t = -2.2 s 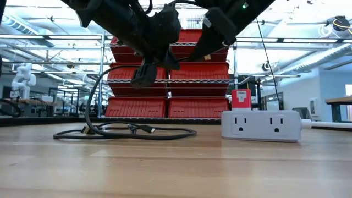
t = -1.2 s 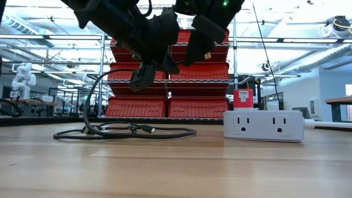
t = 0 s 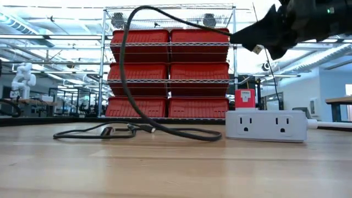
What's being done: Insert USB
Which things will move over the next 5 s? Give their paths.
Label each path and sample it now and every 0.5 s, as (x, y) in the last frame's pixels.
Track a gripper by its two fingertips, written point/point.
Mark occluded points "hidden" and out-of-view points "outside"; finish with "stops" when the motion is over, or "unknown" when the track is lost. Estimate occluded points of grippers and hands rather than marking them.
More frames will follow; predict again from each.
long black USB cable: (168, 86) (168, 89) (164, 83) (160, 78) (155, 77) (156, 78) (158, 79) (160, 81) (162, 81) (165, 82) (169, 83)
white power strip: (266, 126) (266, 126) (268, 126) (270, 127) (272, 127) (273, 127) (274, 127) (274, 127) (275, 127) (276, 127) (278, 127)
red USB charger: (245, 100) (245, 100) (247, 100) (249, 100) (250, 100) (251, 100) (251, 100) (252, 100) stops
robot's left gripper: outside outside (171, 18)/(171, 16) (188, 27)/(187, 24) outside outside (213, 18)/(213, 17) (215, 32)/(215, 31) (219, 37)/(219, 36) (219, 38)/(219, 37) (217, 25)/(217, 22)
robot's right gripper: (230, 40)/(230, 40) (225, 51)/(225, 51) (219, 30)/(219, 30) (210, 5)/(210, 5) (204, 8)/(204, 8) (203, 12)/(203, 12) (206, 27)/(208, 31) (223, 38)/(223, 46) (211, 53)/(213, 57) (216, 55)/(216, 55) (236, 56)/(236, 56)

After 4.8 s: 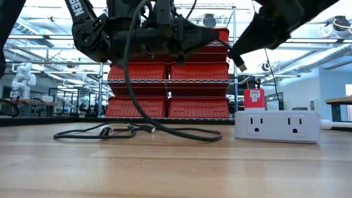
long black USB cable: (168, 83) (172, 84) (171, 84) (171, 84) (171, 84) (169, 80) (166, 72) (160, 69) (165, 72) (179, 86) (198, 96)
white power strip: (278, 127) (279, 127) (278, 127) (280, 127) (284, 127) (293, 127) (308, 128) (315, 128) stops
red USB charger: (254, 100) (255, 100) (254, 100) (256, 99) (260, 99) (268, 99) (281, 99) (287, 98) stops
robot's left gripper: (219, 35)/(219, 33) (216, 18)/(216, 15) (216, 18)/(216, 15) (216, 17)/(216, 14) (216, 17)/(216, 14) (219, 10)/(219, 7) (224, 4)/(224, 2) (198, 12)/(198, 11) (187, 42)/(188, 42) (241, 77)/(241, 77) (277, 105)/(278, 106)
robot's right gripper: (229, 55)/(229, 55) (244, 61)/(244, 61) (245, 67)/(245, 67) (242, 70)/(242, 70) (247, 72)/(247, 72) (257, 77)/(257, 77) (272, 77)/(272, 77) stops

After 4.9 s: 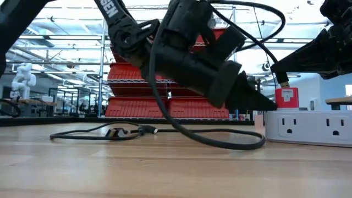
long black USB cable: (198, 96) (198, 97) (200, 97) (198, 97) (198, 97) (198, 96) (197, 95) (199, 94) (208, 96) (221, 101) (233, 107)
white power strip: (315, 128) (314, 129) (312, 129) (314, 128) (314, 128) (314, 128) (307, 128) (303, 127) (316, 127) (329, 127) (343, 127)
red USB charger: (287, 98) (289, 99) (289, 99) (285, 100) (285, 100) (285, 100) (279, 100) (278, 100) (285, 100) hidden hidden
robot's left gripper: (275, 106)/(276, 107) (273, 110)/(275, 111) (273, 112)/(273, 112) (272, 113)/(273, 113) (272, 114)/(272, 115) (271, 115)/(272, 115) (271, 113)/(271, 113) (252, 103)/(252, 103) (225, 108)/(225, 108) (192, 79)/(192, 79) (140, 110)/(140, 110)
robot's right gripper: (274, 76)/(274, 76) (283, 72)/(283, 72) (282, 81)/(282, 81) (277, 89)/(277, 90) (276, 87)/(276, 88) (277, 71)/(276, 75) (284, 53)/(280, 61) (303, 76)/(297, 80) (318, 120)/(318, 120) outside outside

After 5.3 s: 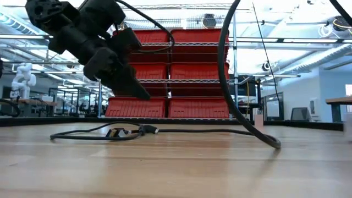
long black USB cable: (241, 110) (272, 122) (276, 125) (272, 127) (281, 120) (282, 120) (282, 120) (293, 121) (306, 122) (315, 125) (299, 128)
short black USB cable: (105, 132) (107, 132) (111, 133) (114, 133) (116, 133) (118, 133) (118, 133) (135, 132) (139, 131) (126, 131) (123, 130)
robot's left gripper: (149, 99)/(149, 99) (147, 103)/(147, 103) (148, 101)/(148, 101) (127, 117)/(127, 118) (121, 119)/(121, 119) (116, 141)/(116, 141) (115, 140)/(115, 140) (111, 140)/(111, 140) (96, 137)/(96, 137) (82, 107)/(82, 107) (108, 85)/(108, 85)
robot's right gripper: outside outside outside (235, 39)/(235, 39) (219, 107)/(219, 107) (236, 129)/(236, 129) (239, 105)/(239, 105) (245, 134)/(245, 134) (304, 123)/(304, 123) (341, 119)/(341, 119) (290, 81)/(290, 81)

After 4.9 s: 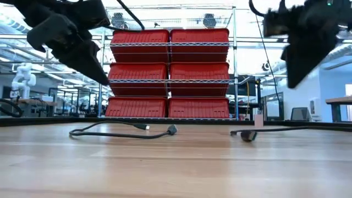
long black USB cable: (300, 129) (296, 127) (282, 139) stops
short black USB cable: (123, 130) (123, 130) (123, 130) (123, 130) (123, 130) (123, 130) (123, 130) (123, 130) (123, 130) (127, 130) (145, 130)
robot's left gripper: (107, 83)/(107, 83) (99, 100)/(99, 100) (101, 99)/(101, 99) (101, 100)/(101, 100) (98, 106)/(98, 106) (96, 97)/(96, 97) (41, 101)/(41, 101) outside outside outside (56, 112)/(56, 112)
robot's right gripper: (292, 89)/(292, 89) outside (348, 82)/(348, 82) (307, 96)/(307, 96) outside outside (311, 99)/(311, 99) (260, 114)/(260, 114) (244, 114)/(244, 114) (247, 115)/(247, 115) (239, 109)/(239, 109)

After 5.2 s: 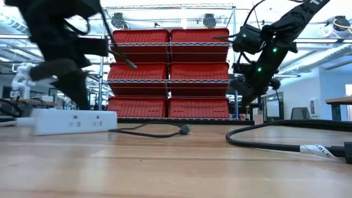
second white power strip: (74, 122) (25, 122) (9, 122) (4, 122) stops
pink USB charger: (259, 121) (259, 121) (252, 121) (237, 111) (205, 78) (216, 104) (219, 120) (216, 123) stops
robot's left gripper: (87, 108)/(87, 108) (114, 104)/(114, 104) (116, 103)/(116, 103) (124, 105)/(124, 106) (149, 71)/(149, 71) (158, 62)/(158, 62) (156, 68)/(156, 68) (156, 69)/(156, 69) (156, 69)/(156, 68) (154, 73)/(154, 72) (151, 80)/(151, 80)
robot's right gripper: (242, 107)/(242, 107) (250, 111)/(257, 110) (252, 116)/(265, 115) (238, 123)/(241, 123) (193, 64)/(195, 68) (215, 113)/(218, 115) (216, 118)/(219, 120) (206, 105)/(212, 110) (209, 88)/(212, 92) (237, 95)/(237, 95) (230, 118)/(231, 118)

